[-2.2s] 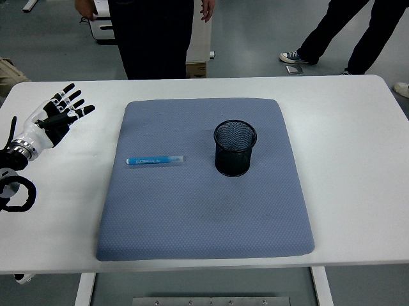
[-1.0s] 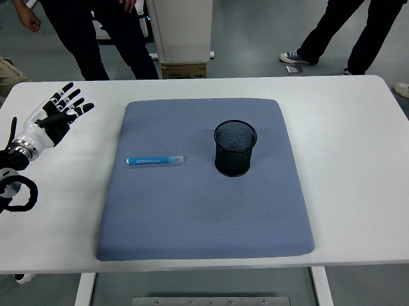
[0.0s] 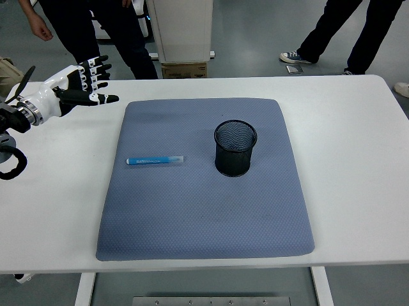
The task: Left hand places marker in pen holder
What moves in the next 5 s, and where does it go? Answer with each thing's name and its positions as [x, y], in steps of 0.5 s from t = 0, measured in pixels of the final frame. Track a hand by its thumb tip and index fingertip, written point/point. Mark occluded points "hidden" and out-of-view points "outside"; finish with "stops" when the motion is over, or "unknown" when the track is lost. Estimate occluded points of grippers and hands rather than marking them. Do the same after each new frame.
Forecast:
black and white robot hand: [118, 98]/[107, 57] [136, 129]/[146, 81] [139, 146]/[162, 101] [139, 160]/[173, 120] [141, 169]/[177, 131] [139, 177]/[178, 143] [139, 179]/[180, 148] [140, 182]/[183, 153] [146, 183]/[185, 161] [150, 178]/[179, 166] [151, 174]/[174, 167]
human hand on the left: [50, 34]/[52, 38] [50, 29]/[52, 33] [50, 27]/[51, 31] stops
human hand on the right: [120, 1]/[123, 7] [113, 4]/[118, 11] [109, 6]/[115, 14] [107, 8]/[113, 16] [106, 9]/[112, 17] [106, 9]/[112, 17] [106, 9]/[112, 17] [106, 8]/[112, 16] [107, 7]/[114, 15] stops

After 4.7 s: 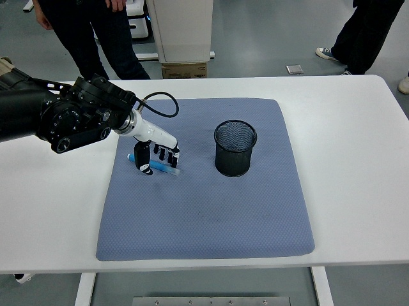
blue marker: [153, 164] [154, 164] [153, 165] [153, 166] [151, 167] [151, 168] [152, 165] [159, 159] [172, 145] [193, 131] [226, 112]
black and white robot hand: [151, 174]/[174, 167] [151, 174]/[173, 167] [152, 172]/[172, 167] [155, 170]/[169, 169] [154, 171]/[167, 170] [153, 173]/[165, 171] [154, 170]/[166, 169] [161, 164]/[173, 162] [175, 150]/[187, 145] [196, 134]/[208, 128] [229, 113]/[239, 103]

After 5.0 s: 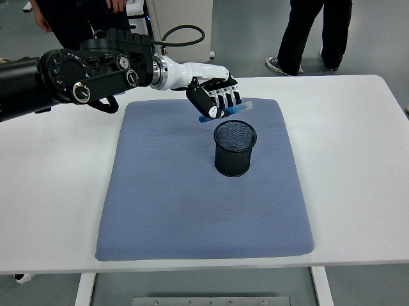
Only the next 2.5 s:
blue marker: [226, 112] [251, 109] [255, 119] [241, 148] [233, 155] [235, 154]
black and white robot hand: [229, 113]/[239, 103] [248, 110]/[263, 97] [254, 117]/[268, 97] [257, 124]/[271, 78] [247, 119]/[254, 65] [193, 98]/[181, 56]

